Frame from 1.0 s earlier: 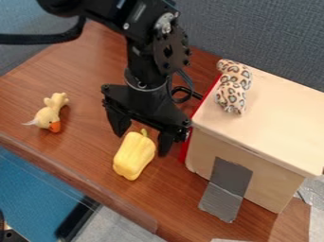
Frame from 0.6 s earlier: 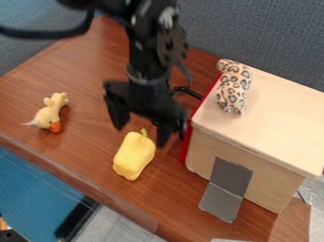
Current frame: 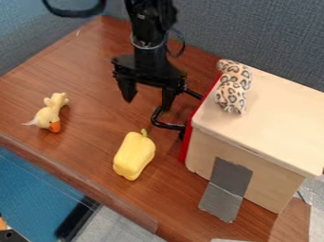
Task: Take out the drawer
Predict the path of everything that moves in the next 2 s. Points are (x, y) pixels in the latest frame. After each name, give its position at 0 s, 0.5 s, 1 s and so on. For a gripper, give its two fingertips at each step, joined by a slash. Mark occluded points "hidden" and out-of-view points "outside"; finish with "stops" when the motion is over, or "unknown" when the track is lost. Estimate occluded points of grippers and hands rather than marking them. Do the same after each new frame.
wooden drawer with red front and black handle: (229, 132) (226, 131) (208, 123) (179, 109) (163, 90)
black robot gripper: (129, 103)/(166, 111) (140, 107)/(171, 113) (139, 107)/(150, 108) (109, 96)/(121, 98) (85, 81)/(97, 82)

